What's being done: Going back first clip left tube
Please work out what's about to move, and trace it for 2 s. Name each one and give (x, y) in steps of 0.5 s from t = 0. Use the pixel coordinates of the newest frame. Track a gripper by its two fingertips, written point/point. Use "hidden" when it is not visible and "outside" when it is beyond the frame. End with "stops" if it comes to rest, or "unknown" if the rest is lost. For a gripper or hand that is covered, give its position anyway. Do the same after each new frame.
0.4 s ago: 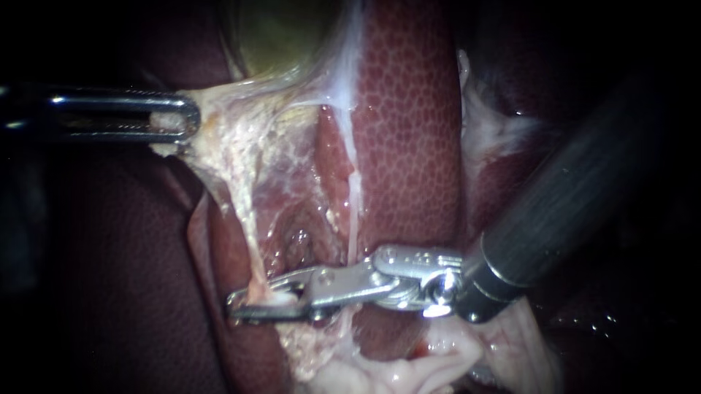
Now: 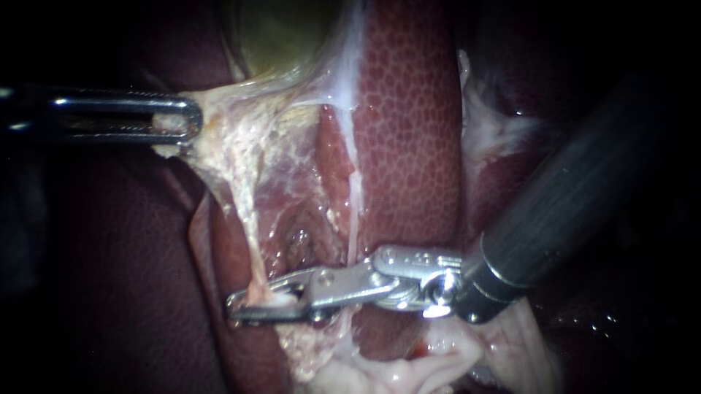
right gripper: (229, 300)/(232, 318) (230, 301)/(233, 320) (238, 278)/(249, 338) (306, 245)/(318, 308) (375, 211)/(387, 277)

